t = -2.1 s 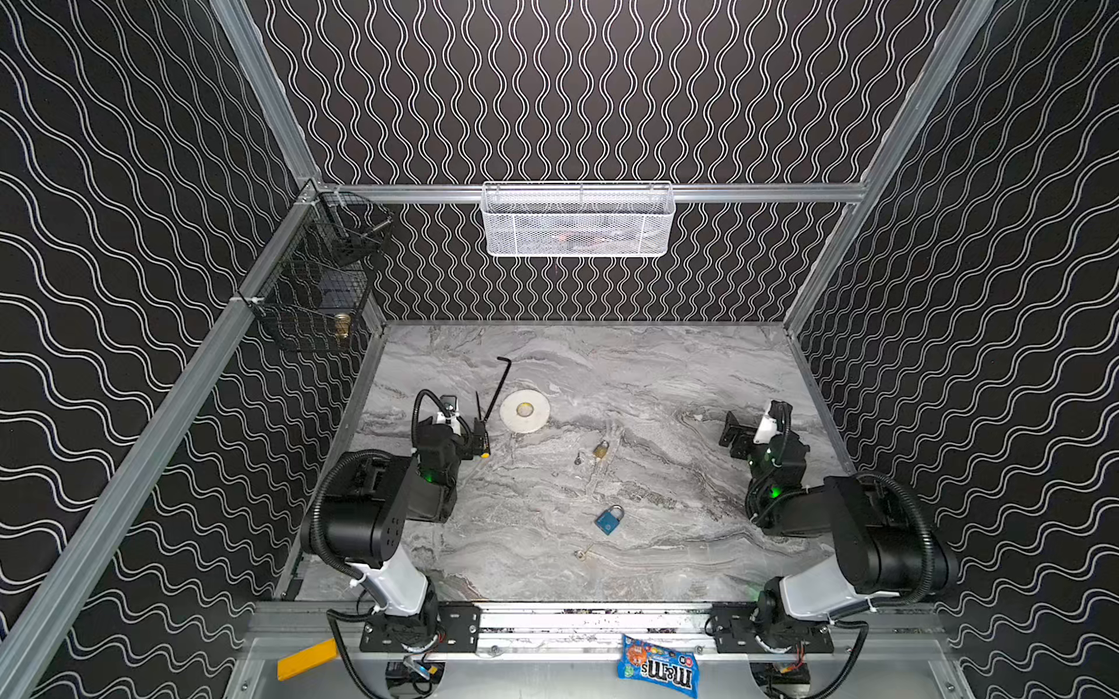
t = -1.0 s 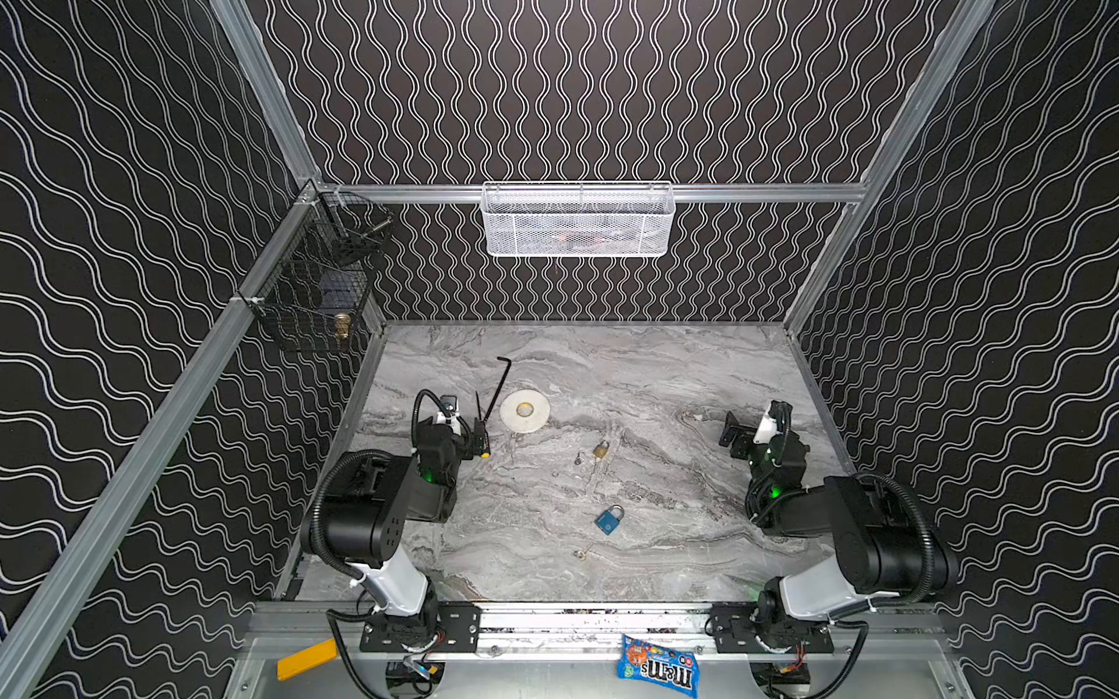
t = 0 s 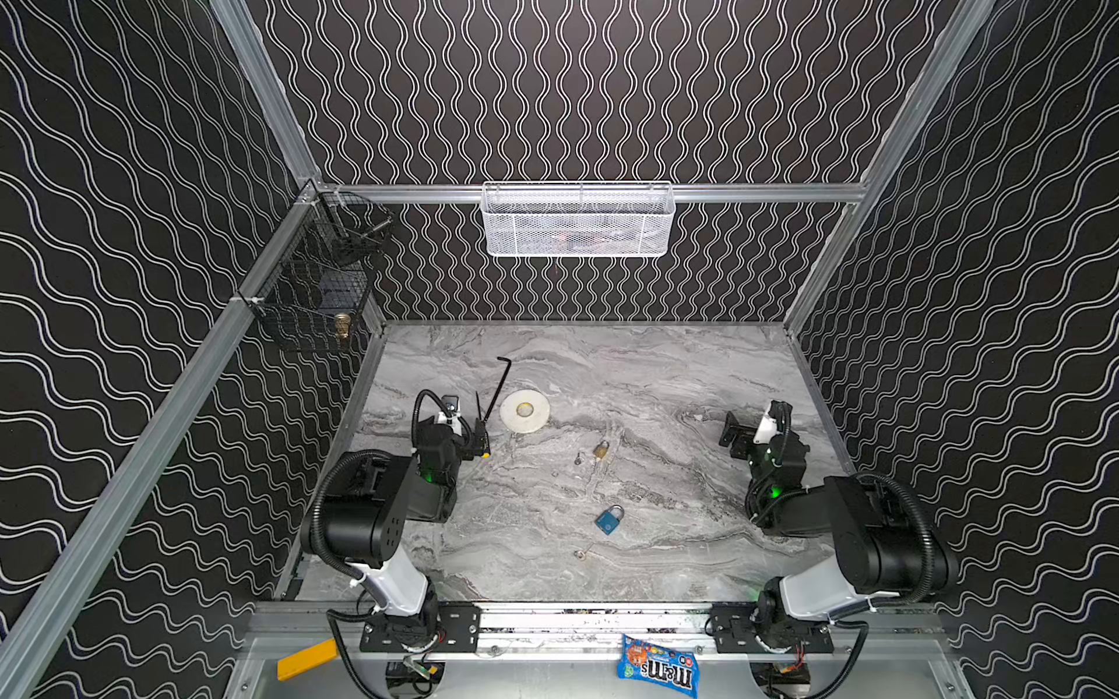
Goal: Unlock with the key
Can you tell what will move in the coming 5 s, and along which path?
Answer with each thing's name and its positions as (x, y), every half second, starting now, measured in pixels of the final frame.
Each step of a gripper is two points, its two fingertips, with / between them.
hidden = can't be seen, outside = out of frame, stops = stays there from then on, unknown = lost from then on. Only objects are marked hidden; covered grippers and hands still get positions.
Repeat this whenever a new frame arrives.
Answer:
robot's left gripper: (435, 418)/(476, 420) (434, 411)/(476, 412) (427, 403)/(471, 404) (423, 397)/(466, 388) (426, 412)/(465, 395) (479, 435)/(516, 424) (504, 452)/(543, 447) (490, 479)/(531, 472) (486, 488)/(528, 479) (478, 496)/(521, 484) (466, 500)/(509, 486)
robot's right gripper: (730, 414)/(773, 421) (728, 415)/(771, 421) (742, 396)/(786, 405) (748, 397)/(785, 417) (743, 409)/(775, 436) (718, 418)/(750, 442) (643, 450)/(679, 458) (605, 515)/(639, 512) (588, 550)/(617, 544) (573, 560)/(601, 552) (556, 554)/(586, 544)

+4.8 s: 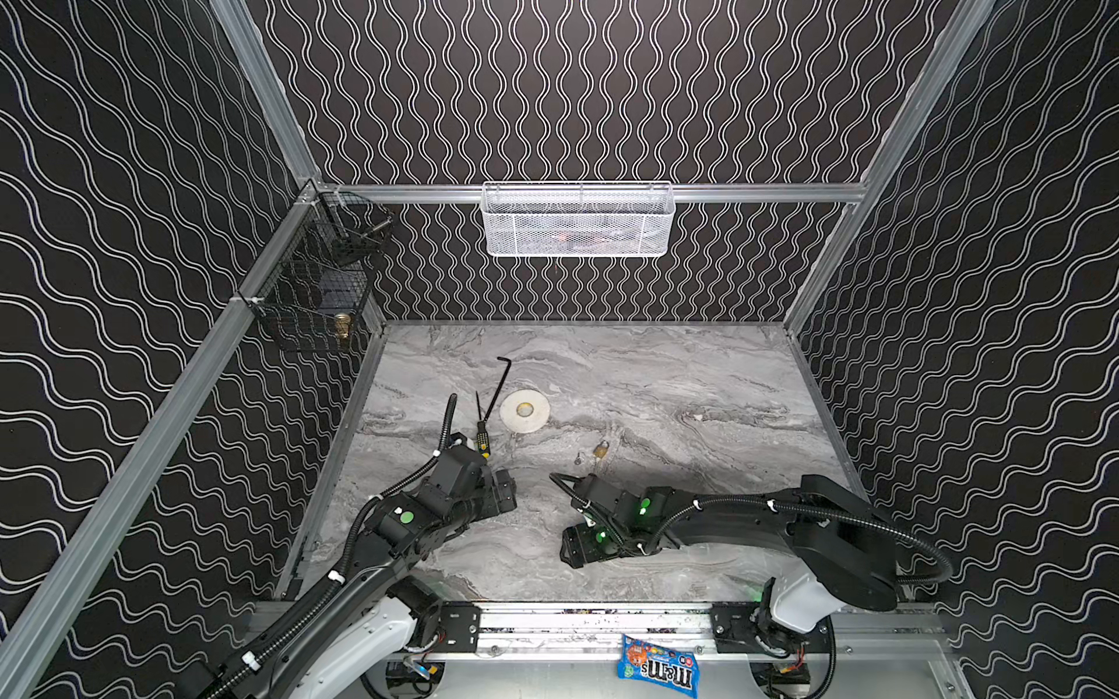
robot's right gripper: (563, 557)/(593, 548) (543, 549)/(573, 536) (554, 539)/(581, 525) (562, 557)/(588, 545) (566, 561)/(587, 551) (579, 561)/(597, 552) (575, 561)/(589, 553) (582, 559)/(590, 554) (587, 553)/(589, 552) (583, 538)/(583, 538) (579, 510)/(579, 510)

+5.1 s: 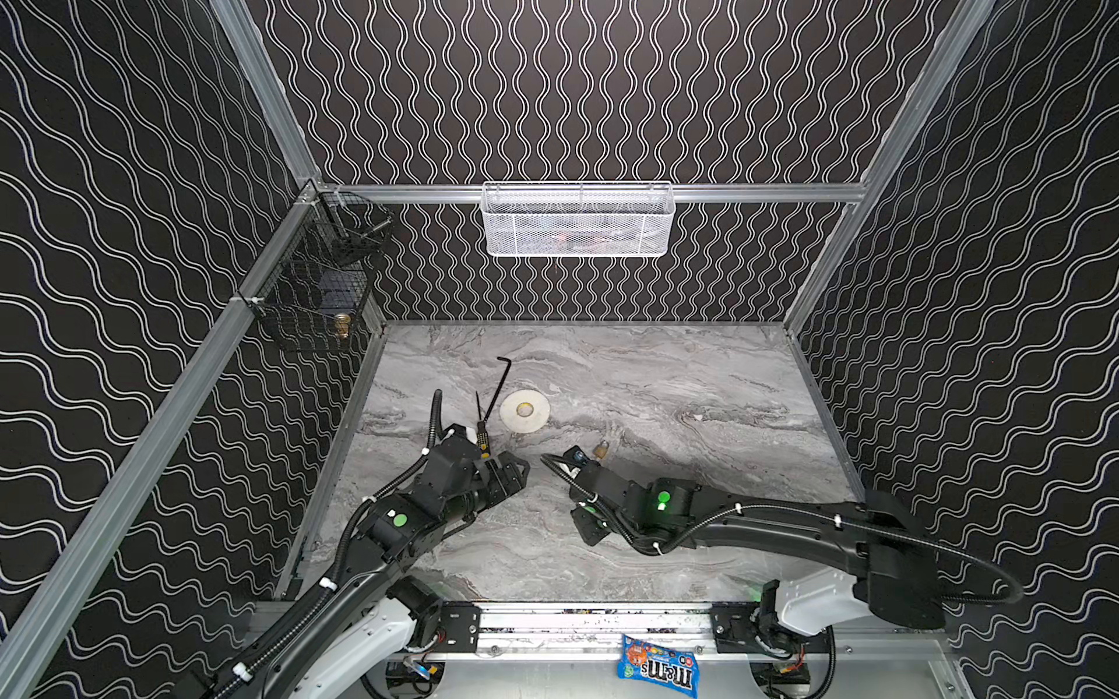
robot's left gripper: (495, 486)/(527, 465) (533, 460)/(552, 448) (550, 454)/(562, 447) (559, 455)/(563, 452) (560, 453)/(561, 453) (554, 434)/(554, 434) (556, 403)/(556, 403) (577, 396)/(577, 397) (588, 398)/(588, 399) stops
robot's right gripper: (579, 505)/(579, 505) (570, 491)/(570, 491) (565, 486)/(565, 485) (563, 479)/(563, 479) (562, 475)/(562, 475) (573, 455)/(595, 442) (577, 444)/(595, 434) (573, 428)/(580, 420) stops

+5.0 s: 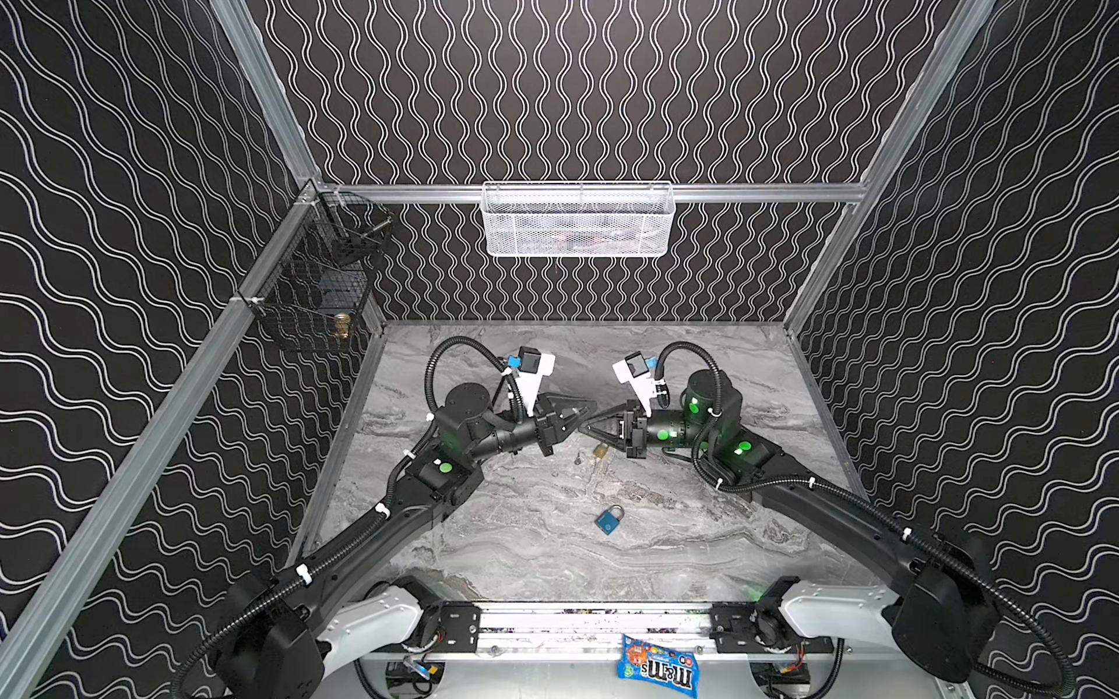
small silver key: (579, 418) (587, 416) (619, 430) (642, 451) hidden hidden hidden hidden (650, 460) (640, 465) (635, 465)
robot's left gripper: (594, 404)/(594, 404) (582, 393)/(596, 402) (565, 432)/(590, 436) (587, 486)/(617, 499) (602, 506)/(633, 523) (598, 514)/(626, 529) (599, 518)/(621, 529) (596, 520)/(614, 528) (556, 522)/(573, 523) (538, 524)/(557, 522) (540, 521)/(557, 518)
robot's right gripper: (580, 425)/(580, 424) (590, 421)/(591, 421) (621, 440)/(622, 440) (645, 456)/(646, 456) (658, 456)/(659, 457) (664, 457)/(665, 458) (664, 460)/(665, 460) (660, 460)/(661, 461) (653, 463)/(654, 464) (645, 468)/(646, 468) (639, 469)/(640, 469)

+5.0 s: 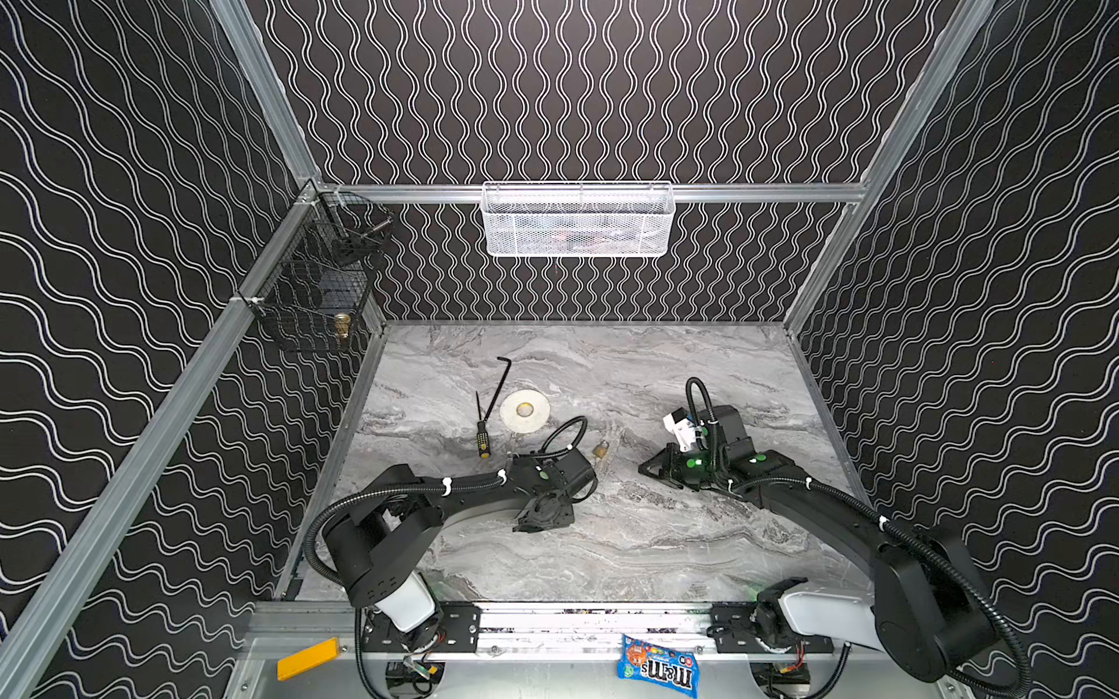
small silver key: (635, 465) (628, 465) (599, 474) (570, 481) (555, 480) (550, 476) (549, 473) (549, 472) hidden hidden hidden
robot's left gripper: (540, 521)/(557, 518) (532, 509)/(548, 503) (530, 475)/(543, 464) (537, 461)/(549, 450) (536, 460)/(548, 448) (537, 459)/(549, 447) (537, 460)/(549, 448) (537, 458)/(549, 446) stops
robot's right gripper: (639, 469)/(640, 469) (631, 469)/(632, 469) (605, 483)/(606, 484) (573, 483)/(574, 483) (557, 484)/(558, 484) (554, 481)/(555, 481) (553, 477)/(554, 477) (555, 473)/(556, 473) (559, 469)/(560, 469) stops

